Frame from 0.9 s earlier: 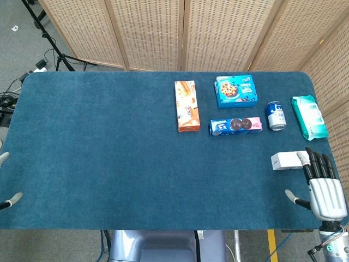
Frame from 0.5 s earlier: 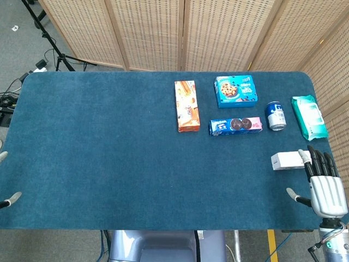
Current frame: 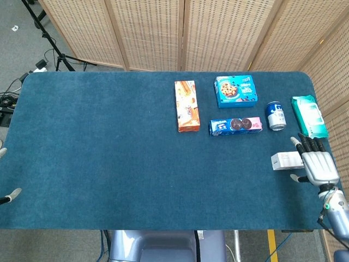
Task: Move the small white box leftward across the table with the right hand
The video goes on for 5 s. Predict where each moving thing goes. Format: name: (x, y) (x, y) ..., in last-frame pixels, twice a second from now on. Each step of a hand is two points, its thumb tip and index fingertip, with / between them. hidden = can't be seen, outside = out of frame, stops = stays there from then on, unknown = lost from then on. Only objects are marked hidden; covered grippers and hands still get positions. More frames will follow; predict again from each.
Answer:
small white box: (292, 160) (292, 160) (292, 160) (275, 160) (252, 156) (235, 153) (240, 152) (244, 151) stops
right robot hand: (291, 175)/(291, 138) (291, 174)/(287, 139) (288, 170)/(284, 146) (275, 169)/(271, 148) (255, 165)/(251, 145) (237, 160)/(240, 141) (236, 163)/(240, 135) (247, 172)/(250, 135) (258, 165)/(248, 132) (252, 161)/(234, 135) (246, 159)/(229, 141)

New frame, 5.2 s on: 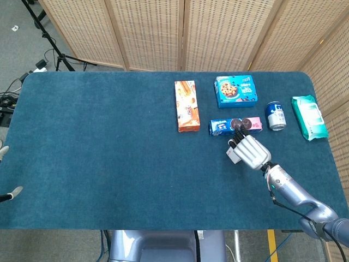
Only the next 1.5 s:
small white box: (243, 150) (234, 152) (234, 158) (239, 163)
right robot hand: (244, 158)/(230, 144) (242, 158)/(230, 142) (244, 164)/(239, 142) (249, 170)/(246, 144)

